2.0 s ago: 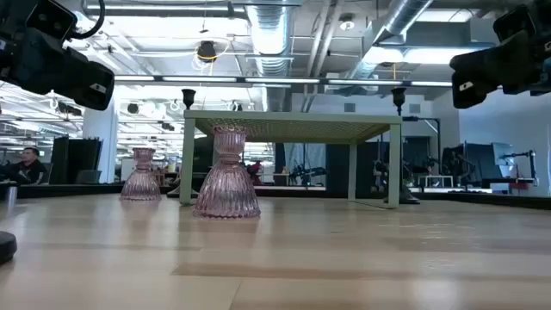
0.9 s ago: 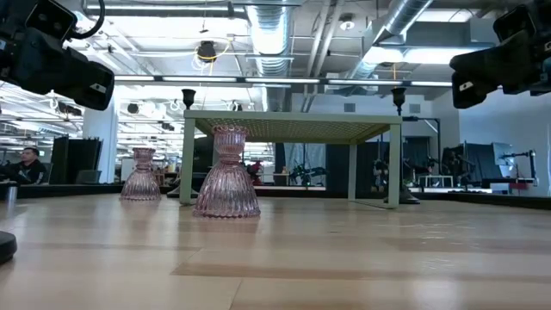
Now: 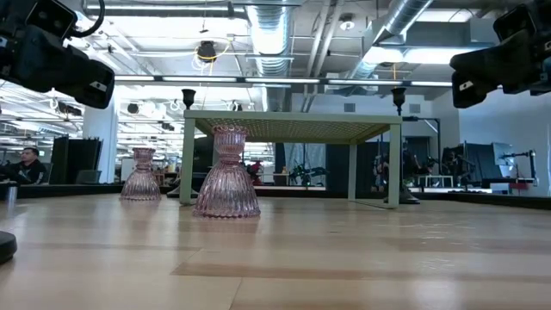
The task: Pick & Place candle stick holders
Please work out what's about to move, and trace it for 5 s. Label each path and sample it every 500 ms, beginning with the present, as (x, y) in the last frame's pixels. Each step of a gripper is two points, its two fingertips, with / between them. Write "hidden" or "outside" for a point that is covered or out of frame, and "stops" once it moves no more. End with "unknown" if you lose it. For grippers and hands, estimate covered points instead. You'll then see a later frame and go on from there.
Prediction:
tall black candlestick holder: (400, 146) (400, 146) (400, 146) (400, 146) (400, 146) (400, 146) (400, 146) (400, 146) (400, 146) (391, 140) (385, 101)
robot's left gripper: (102, 69)/(101, 68) (102, 68)/(101, 68) (103, 66)/(103, 66) (120, 74)/(120, 74) (126, 76)/(125, 76) stops
robot's right gripper: (451, 63)/(451, 63) (451, 62)/(451, 62) (449, 63)/(449, 63) (423, 99)/(423, 99) (416, 111)/(416, 111) (410, 107)/(418, 110) (403, 109)/(413, 113) (397, 115)/(405, 117) (393, 120)/(398, 122) (394, 117)/(394, 118) (383, 84)/(383, 84)

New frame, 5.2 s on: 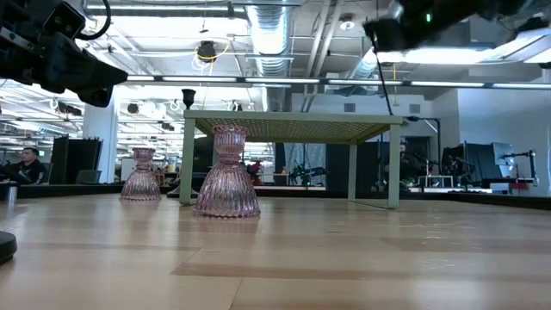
tall black candlestick holder: (384, 83) (327, 57) (305, 63) (292, 71) stops
robot's right gripper: (373, 50)/(373, 50) (323, 25)/(323, 25) (290, 36)/(290, 36) (291, 49)/(291, 49) (290, 51)/(290, 51) (291, 47)/(295, 51) (339, 41)/(341, 46) (382, 48)/(381, 51) (391, 31)/(388, 35) (430, 29)/(426, 36) outside

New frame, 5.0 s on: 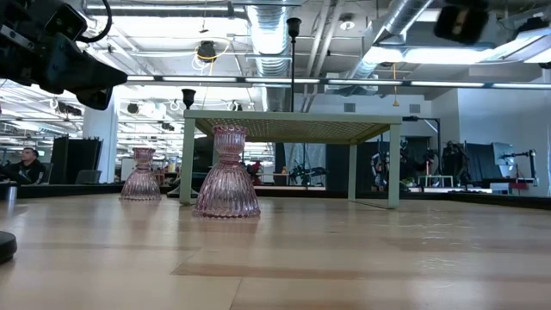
pink ribbed glass candle holder: hidden hidden hidden hidden hidden hidden hidden hidden hidden (491, 172) (443, 158)
robot's left gripper: (125, 78)/(125, 78) (125, 86)/(124, 85) (121, 118)/(121, 117) (122, 126)/(121, 126) (122, 124)/(122, 124) (123, 122)/(123, 122) stops
robot's right gripper: outside outside outside outside outside outside outside outside outside (534, 142)/(534, 144) (401, 143)/(401, 145)

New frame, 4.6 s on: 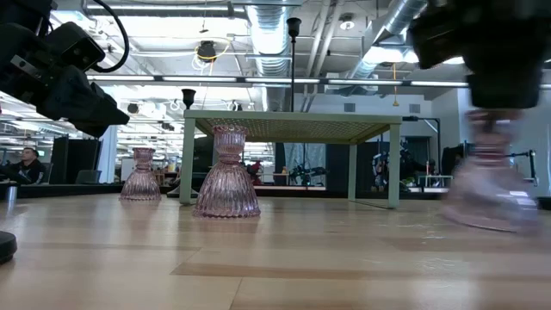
pink ribbed glass candle holder: (491, 172) (426, 153) (384, 136) (389, 142) (407, 161) (415, 174) (408, 175) (410, 176) (410, 176) (410, 176) (411, 164)
robot's left gripper: (125, 119)/(124, 119) (125, 119)/(124, 119) (125, 119)/(125, 119) (125, 118)/(125, 118) (125, 118)/(125, 118) (125, 118)/(125, 118) (125, 118)/(125, 118) (125, 118)/(125, 118) (125, 118)/(125, 118) (125, 119)/(125, 119) (123, 134)/(122, 134)
robot's right gripper: (481, 143)/(481, 144) (396, 143)/(397, 145) (390, 107)/(391, 110) (397, 113)/(398, 118) (400, 115)/(401, 121) (394, 112)/(395, 122) (424, 78)/(423, 80) (472, 108)/(472, 108) (449, 167)/(443, 173) (395, 176)/(402, 188) (371, 159)/(376, 166)

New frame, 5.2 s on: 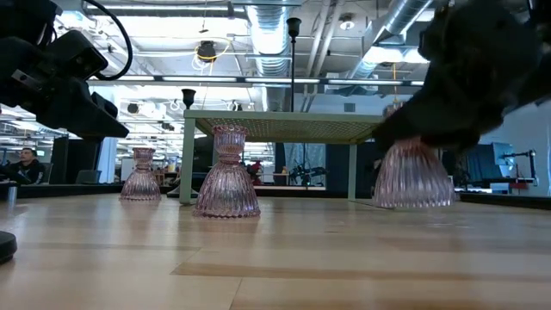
pink ribbed glass candle holder: (412, 157) (365, 57) (303, 57) (296, 89) (297, 91) stops
robot's left gripper: (124, 132)/(123, 132) (125, 130)/(125, 129) (125, 129)/(125, 129) (125, 129)/(125, 129) (126, 128)/(125, 128) (126, 128)/(125, 128) (126, 128)/(125, 128) (126, 128)/(125, 128) (126, 128)/(125, 128) (126, 127)/(126, 127) (140, 103)/(139, 103)
robot's right gripper: (372, 139)/(374, 147) (336, 30)/(340, 45) (282, 41)/(289, 50) (277, 78)/(284, 84) (278, 88)/(286, 93) (268, 75)/(286, 87) (268, 26)/(283, 41) outside/(342, 10) (383, 18)/(383, 19) (379, 40)/(379, 40) (383, 81)/(383, 81)

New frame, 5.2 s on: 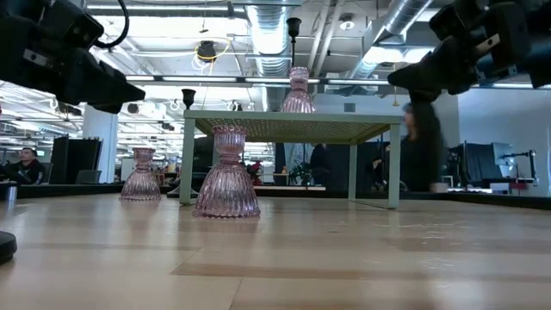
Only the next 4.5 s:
robot's left gripper: (143, 94)/(143, 94) (144, 92)/(143, 92) (144, 92)/(143, 92) (157, 87)/(157, 87) (160, 90)/(160, 90) (154, 98)/(154, 98) (151, 105)/(156, 105) (157, 109)/(166, 109) (159, 116)/(171, 114) (169, 128)/(181, 127)

